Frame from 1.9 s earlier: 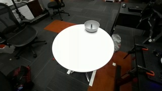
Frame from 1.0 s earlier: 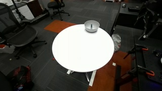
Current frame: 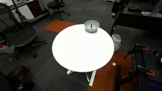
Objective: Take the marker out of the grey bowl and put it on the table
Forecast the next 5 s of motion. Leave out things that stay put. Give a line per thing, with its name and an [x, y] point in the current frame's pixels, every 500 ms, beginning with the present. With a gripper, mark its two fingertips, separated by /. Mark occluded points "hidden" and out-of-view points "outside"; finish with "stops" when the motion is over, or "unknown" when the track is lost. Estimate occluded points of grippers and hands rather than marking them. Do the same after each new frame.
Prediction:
gripper: [120, 13]/[113, 18] [112, 12]/[102, 14] [106, 12]/[96, 12] [101, 15]/[92, 14] [99, 19]/[90, 18] [99, 20]/[90, 19] [99, 22]/[91, 21] [98, 23]/[90, 22] [95, 24]/[90, 23] [95, 25]/[90, 24] [94, 27]/[89, 26]

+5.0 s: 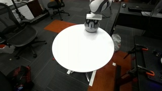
teal-capped marker: [91, 27] [91, 26] [91, 26] [91, 24] [91, 18] [91, 14] [91, 13] [89, 16] [87, 22] [86, 29] [86, 35]
gripper: [94, 27]/[89, 26] [92, 28]/[89, 28] [91, 28]/[90, 28] [92, 24]/[90, 24] [93, 18]/[91, 18] [92, 15]/[90, 15] [91, 15]/[89, 15] [88, 18]/[86, 18] [87, 24]/[84, 24] [87, 30]/[85, 30] [87, 36]/[85, 36]

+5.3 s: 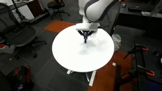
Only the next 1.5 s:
teal-capped marker: [86, 38] [87, 42] [89, 45] [86, 45]
gripper: [87, 38]/[85, 38] [87, 41]/[85, 41] [89, 39]/[82, 39] [91, 35]/[81, 35]

